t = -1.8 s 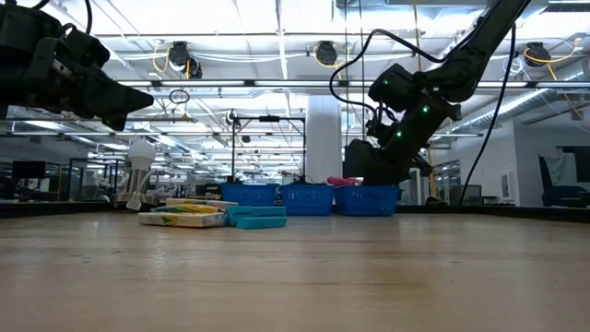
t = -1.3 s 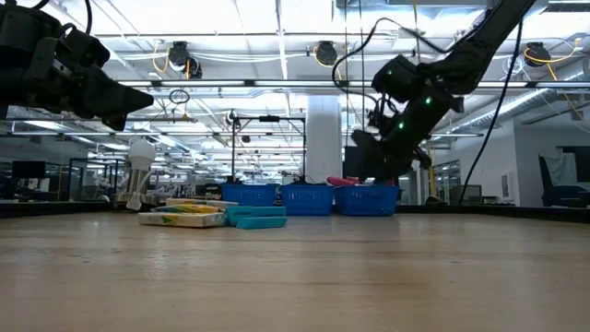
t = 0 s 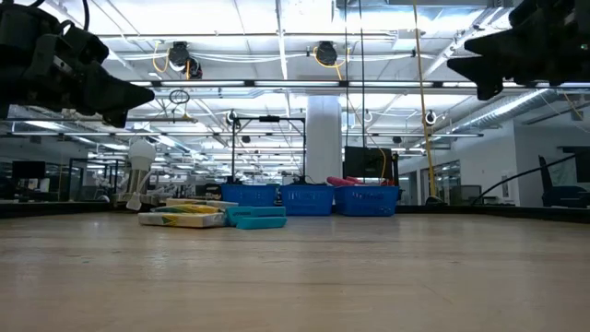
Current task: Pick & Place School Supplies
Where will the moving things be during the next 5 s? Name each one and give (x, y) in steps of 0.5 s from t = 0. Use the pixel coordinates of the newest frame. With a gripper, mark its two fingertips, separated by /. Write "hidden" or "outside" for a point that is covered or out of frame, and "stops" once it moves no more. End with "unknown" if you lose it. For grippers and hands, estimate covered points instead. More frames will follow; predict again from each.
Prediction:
small yellow box: (187, 203) (187, 203) (187, 203) (187, 203) (187, 203) (189, 203) (192, 203) (193, 202) (194, 202) (194, 201) (214, 160)
slim white pack: (215, 205) (215, 205) (215, 205) (215, 205) (215, 205) (213, 204) (210, 204) (206, 206) (201, 208) hidden hidden
robot's left gripper: (153, 95)/(153, 95) (156, 83)/(156, 83) (159, 88)/(159, 88) (176, 99)/(173, 81) (204, 168)/(208, 170) (205, 205)/(206, 210) (193, 211)/(198, 214) (176, 218)/(185, 222) (173, 222)/(182, 223) (178, 219)/(182, 219) (210, 168)/(212, 167)
robot's right gripper: (461, 44)/(449, 60) (457, 86)/(448, 98) (455, 90)/(448, 102) stops

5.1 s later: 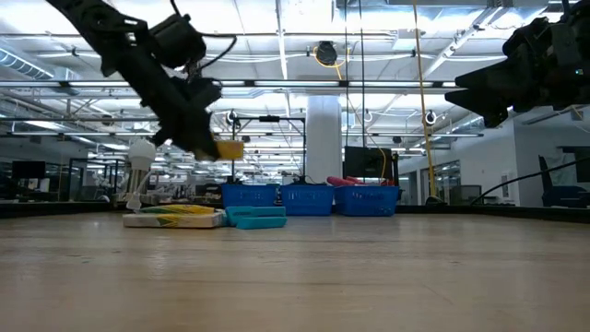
small yellow box: (219, 150) (235, 129) (242, 164) (240, 182) hidden hidden hidden hidden hidden hidden hidden
slim white pack: hidden hidden hidden hidden hidden hidden (203, 207) hidden hidden hidden (236, 149)
robot's left gripper: (219, 157)/(222, 156) (237, 138)/(240, 137) (246, 172)/(249, 171) (242, 173)/(251, 169) (253, 135)/(263, 126) (199, 161)/(201, 162) (185, 208)/(185, 216) (184, 218)/(182, 226) (181, 224)/(182, 226) (191, 215)/(193, 216) (231, 148)/(239, 145)

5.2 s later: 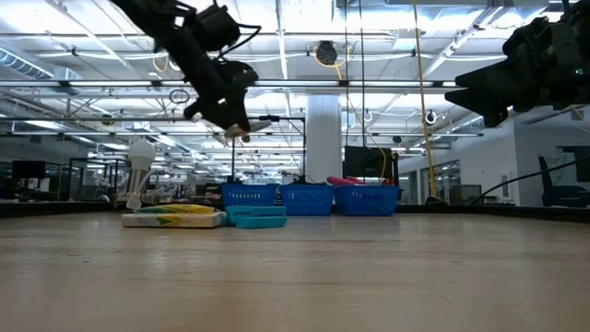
slim white pack: (248, 128) (252, 179) (251, 184) hidden hidden hidden hidden hidden hidden hidden hidden
robot's left gripper: (240, 134)/(248, 131) (245, 182)/(254, 180) (241, 181)/(253, 180) (244, 166)/(260, 165) (220, 139)/(221, 135) (196, 176)/(187, 179) (191, 197)/(181, 200) (191, 204)/(182, 208) (192, 200)/(188, 206) (201, 202)/(195, 205) (212, 218)/(208, 224)

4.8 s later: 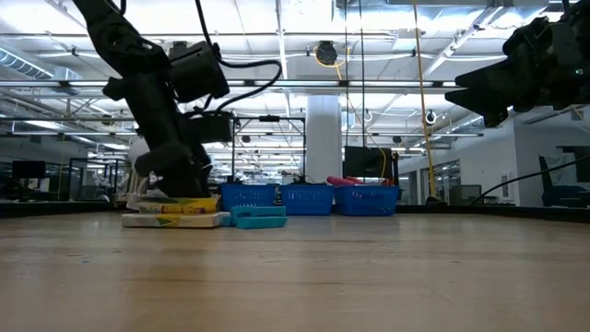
robot's left gripper: (214, 216)/(208, 221) (193, 212)/(197, 222) (179, 202)/(187, 207) (186, 152)/(194, 151) (157, 190)/(169, 186) (160, 217)/(172, 215) (174, 203)/(184, 199) (166, 222)/(177, 222) (156, 229)/(166, 229) stops

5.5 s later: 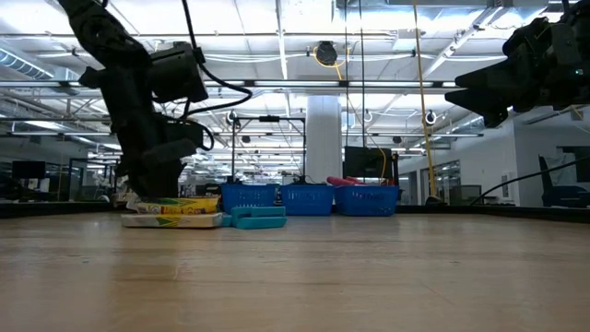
slim white pack: hidden hidden (235, 163) (250, 160) (255, 174) (252, 179) hidden hidden hidden hidden hidden
robot's left gripper: (167, 221)/(174, 222) (203, 185)/(210, 185) (227, 167)/(237, 165) (238, 160)/(248, 156) (248, 178)/(258, 176) (241, 180)/(252, 179) (243, 189)/(253, 187) (241, 193)/(252, 192) (243, 188)/(259, 188) (253, 170)/(265, 170) (243, 137)/(248, 134)

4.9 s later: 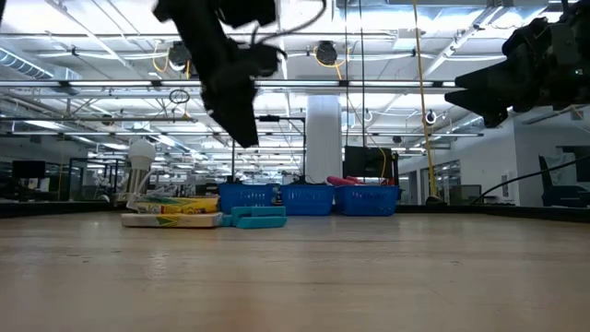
yellow and green crayon box: (176, 206) (176, 206) (176, 206) (176, 206) (184, 207) (191, 209) (199, 211) stops
robot's left gripper: (250, 146)/(256, 145) (180, 184)/(178, 187) (173, 196)/(169, 201) (177, 206)/(171, 213) (177, 211)/(174, 215) (184, 207)/(186, 213) (202, 197)/(199, 207) (216, 224)/(214, 230) (213, 230)/(219, 228) (187, 223)/(190, 226) (190, 220)/(192, 226)

